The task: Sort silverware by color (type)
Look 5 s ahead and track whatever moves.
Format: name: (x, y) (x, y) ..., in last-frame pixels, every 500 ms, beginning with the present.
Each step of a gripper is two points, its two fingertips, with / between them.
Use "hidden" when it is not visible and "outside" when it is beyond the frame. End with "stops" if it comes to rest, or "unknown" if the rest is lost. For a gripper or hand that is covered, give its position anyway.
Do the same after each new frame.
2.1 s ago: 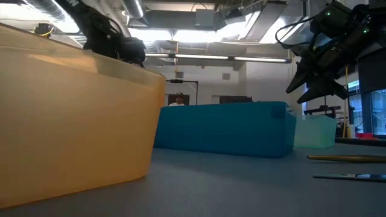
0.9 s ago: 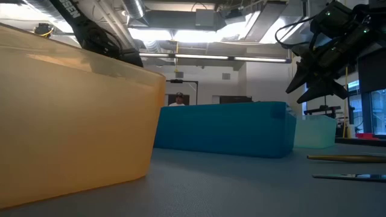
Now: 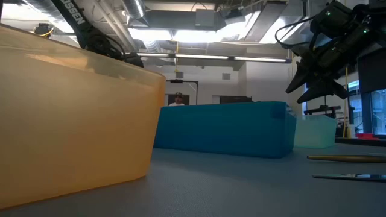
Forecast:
robot's left gripper: (120, 136)/(131, 132) (126, 133)/(136, 129) (129, 131)/(139, 127) (128, 132)/(139, 128) (129, 141)/(140, 137) (124, 142)/(136, 139) (124, 142)/(132, 140) (125, 142)/(131, 141) (127, 141)/(129, 141) (131, 131)/(133, 131) (158, 107)/(159, 106)

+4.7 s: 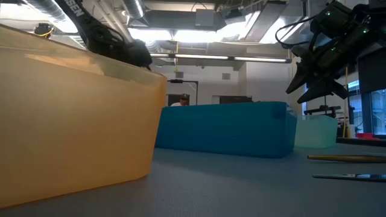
knife with cream handle: hidden hidden (183, 72) (195, 54) (201, 49) (201, 54) (200, 60) stops
robot's left gripper: (137, 124)/(139, 123) (171, 92)/(172, 90) (188, 66)/(189, 65) (199, 47)/(200, 46) (204, 44)/(205, 44) (203, 52)/(204, 52) (202, 58)/(202, 59) stops
robot's right gripper: (288, 94)/(298, 102) (287, 94)/(298, 102) (274, 76)/(282, 87) (263, 40)/(266, 55) (264, 16)/(263, 32) (253, 11)/(255, 24) (226, 9)/(227, 22) (214, 26)/(216, 42) (213, 34)/(217, 50) (217, 42)/(222, 55) (219, 48)/(220, 51)

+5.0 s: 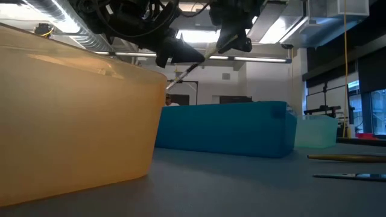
knife with cream handle: (202, 61) (204, 61) (206, 62) (229, 58) (257, 52) (272, 80) (273, 101) hidden hidden hidden hidden
robot's right gripper: (219, 48)/(220, 51) (219, 50)/(219, 52) (223, 47)/(224, 48) (246, 38)/(247, 40) (275, 30)/(276, 31) (289, 68)/(290, 69) (286, 92)/(287, 93) (288, 103)/(289, 104) (289, 105)/(291, 107) (289, 105)/(293, 108) (288, 104)/(295, 109)

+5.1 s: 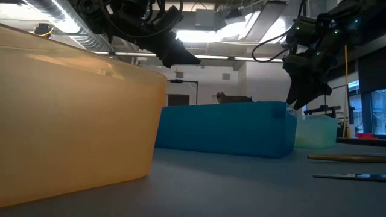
robot's left gripper: (199, 62)/(200, 62) (199, 62)/(200, 62) (199, 62)/(199, 62) (194, 66)/(197, 66) (189, 70)/(196, 67) (185, 68)/(193, 65) (156, 87)/(164, 82) (118, 111)/(127, 109) (111, 125)/(119, 124) (106, 131)/(115, 131) (107, 131)/(115, 130)

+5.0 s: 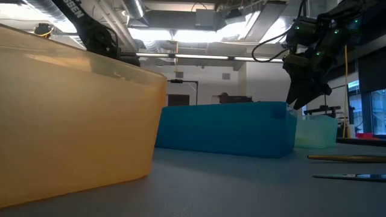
robot's left gripper: (107, 131)/(115, 130) (107, 131)/(115, 130) (107, 133)/(114, 133) (108, 134)/(115, 133) (104, 141)/(111, 142) (105, 140)/(109, 141) (106, 141)/(108, 141) (106, 141)/(107, 141) (118, 132)/(119, 132) (136, 115)/(137, 115) (162, 93)/(163, 93)

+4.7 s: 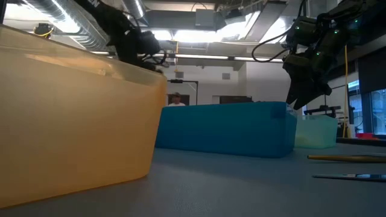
slim silver utensil: hidden hidden (191, 71) (215, 64) (229, 60) hidden hidden hidden hidden hidden hidden
robot's left gripper: (146, 106)/(147, 106) (172, 88)/(173, 87) (197, 69)/(197, 69) (211, 56)/(212, 56) (233, 71)/(234, 70) (233, 101)/(233, 101) (231, 120)/(231, 120) stops

